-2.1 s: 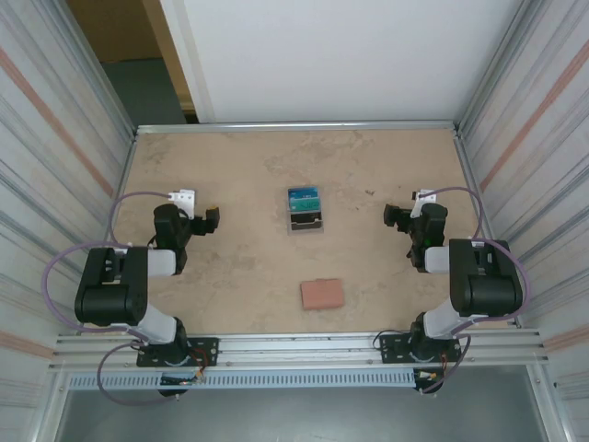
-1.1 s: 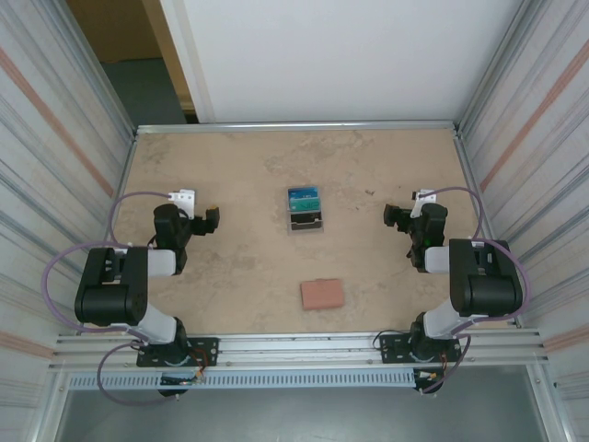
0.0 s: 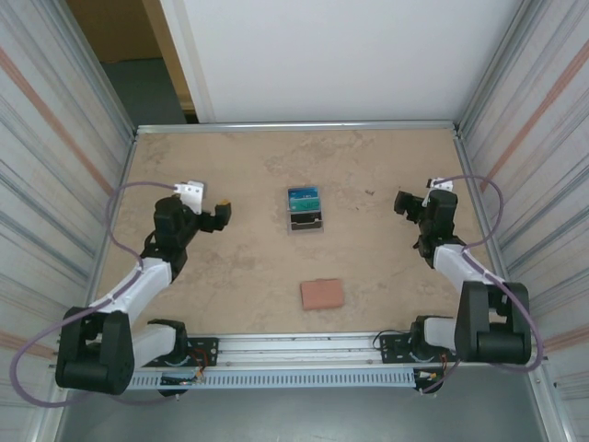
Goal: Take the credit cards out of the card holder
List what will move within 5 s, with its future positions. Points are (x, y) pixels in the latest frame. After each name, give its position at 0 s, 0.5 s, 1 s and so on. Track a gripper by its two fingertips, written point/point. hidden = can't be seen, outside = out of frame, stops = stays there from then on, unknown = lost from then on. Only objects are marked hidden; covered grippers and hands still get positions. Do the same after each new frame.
robot's left gripper: (193, 194)/(225, 200) (245, 216)/(274, 231) (270, 246)/(294, 258) (275, 253)/(296, 263) (292, 256)/(310, 265) (298, 261)/(311, 268) (293, 273)/(302, 277) (290, 280)/(297, 282) (290, 283)/(296, 285) stops
robot's right gripper: (407, 193)/(439, 201) (392, 214)/(423, 228) (359, 262)/(383, 275) (334, 288)/(352, 299) (329, 293)/(344, 304) (324, 296)/(339, 306) (325, 279)/(337, 289) (320, 269)/(339, 280) (325, 291)/(342, 302) (312, 286)/(326, 295) (314, 286)/(318, 288)

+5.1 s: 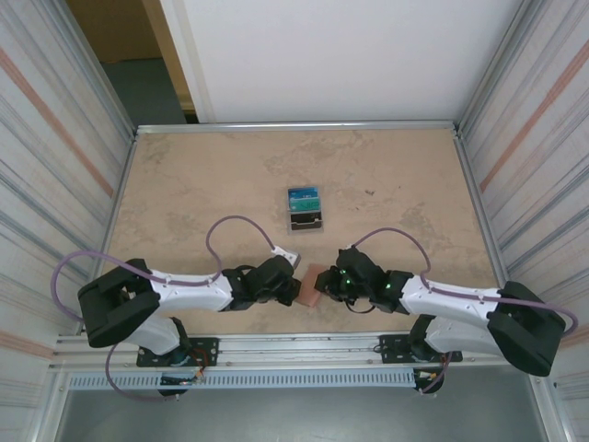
pink card holder wallet: (313, 286) (327, 270) (330, 262) (328, 261) (327, 261) (284, 233) (279, 227) (282, 225) (284, 222) (291, 223) (301, 228)
robot's left gripper: (294, 283)/(299, 284) (306, 275)/(317, 288) (312, 268)/(324, 285) (321, 262)/(331, 277) (323, 264)/(325, 266) (276, 234)/(279, 235) (269, 232)/(270, 233) (275, 231)/(276, 232) (278, 230)/(279, 231) (280, 228)/(288, 234) (266, 222)/(284, 239)
robot's right gripper: (316, 283)/(318, 285) (335, 267)/(338, 269) (333, 261)/(336, 263) (332, 260)/(334, 262) (327, 251)/(339, 260) (327, 225)/(344, 234) (304, 226)/(314, 226) (288, 219)/(295, 216) (286, 217)/(288, 217) (287, 219)/(290, 218) (300, 222)/(305, 221)

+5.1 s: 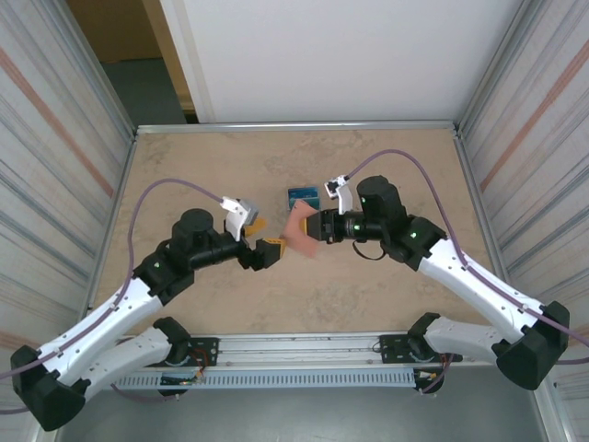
pink card holder wallet: (303, 228) (306, 232) (307, 234) (305, 232) (301, 229) (297, 226) (294, 224) (291, 222) stops
robot's left gripper: (266, 223)/(285, 241) (286, 229)/(299, 249) (300, 240)/(306, 252) (304, 247)/(308, 253) (303, 244)/(305, 246) (295, 238)/(297, 239) (291, 235)/(293, 236) stops
robot's right gripper: (302, 222)/(307, 221) (306, 227)/(310, 226) (303, 229)/(308, 228) (301, 232)/(312, 229) (309, 218)/(328, 213) (309, 221)/(323, 219) (294, 220)/(307, 217) (290, 220)/(302, 217) (293, 220)/(303, 218) (295, 219)/(302, 218) (298, 219)/(302, 219)

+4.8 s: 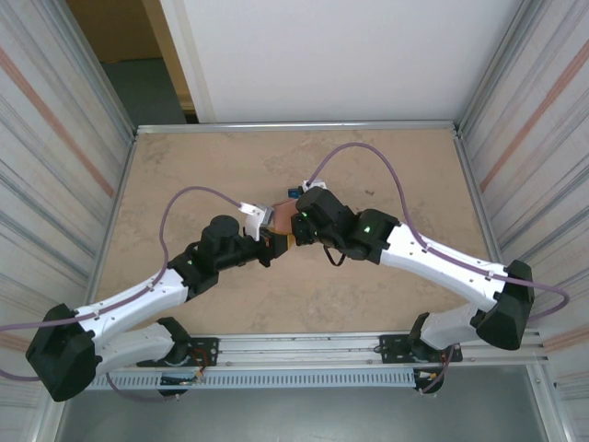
robot's left gripper: (290, 234)/(292, 235) (290, 233)/(292, 235) (290, 233)/(292, 234) (285, 230)/(287, 231) (285, 238)/(286, 239) (284, 239)/(285, 241) (286, 242)/(286, 244) (285, 241)/(285, 244) (285, 241)/(285, 244) (287, 244)/(287, 246) (291, 244)/(290, 246)
robot's right gripper: (297, 219)/(302, 218) (298, 219)/(303, 219) (306, 218)/(308, 218) (316, 215)/(326, 214) (326, 212)/(340, 213) (318, 219)/(335, 212) (299, 233)/(307, 224) (300, 233)/(304, 225) (310, 227)/(313, 219) (307, 225)/(310, 218) (301, 227)/(304, 222)

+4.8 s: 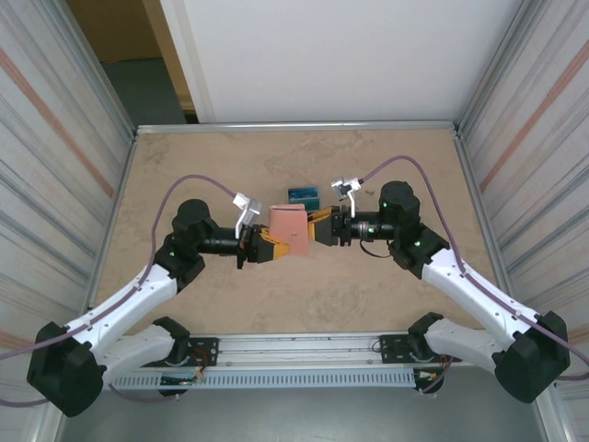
pink card holder wallet: (288, 230) (292, 229) (293, 233) (298, 232) (302, 230) (304, 227) (306, 224) (307, 220) stops
robot's left gripper: (289, 244)/(289, 246) (292, 241)/(292, 245) (284, 222)/(290, 234) (293, 228)/(303, 239) (299, 230)/(315, 245) (297, 230)/(312, 241) (296, 230)/(310, 239) (297, 230)/(309, 239) (295, 230)/(305, 236) (294, 228)/(300, 231) (293, 227)/(298, 230)
robot's right gripper: (303, 226)/(305, 221) (300, 225)/(300, 225) (303, 228)/(304, 228) (309, 224)/(310, 223) (313, 221)/(314, 221) (315, 220)/(316, 220) (322, 218)/(323, 218) stops

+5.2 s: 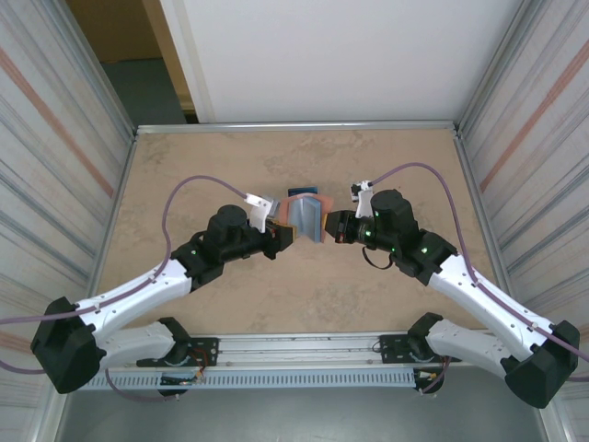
robot's left gripper: (293, 227)/(297, 229) (292, 226)/(294, 227) (293, 227)/(294, 228) (291, 230)/(292, 230) (291, 230)/(292, 230) (293, 229)/(294, 230) (299, 229)/(300, 229) (304, 227)/(304, 227) (301, 226)/(305, 227) (296, 224)/(308, 229) (299, 224)/(301, 225)

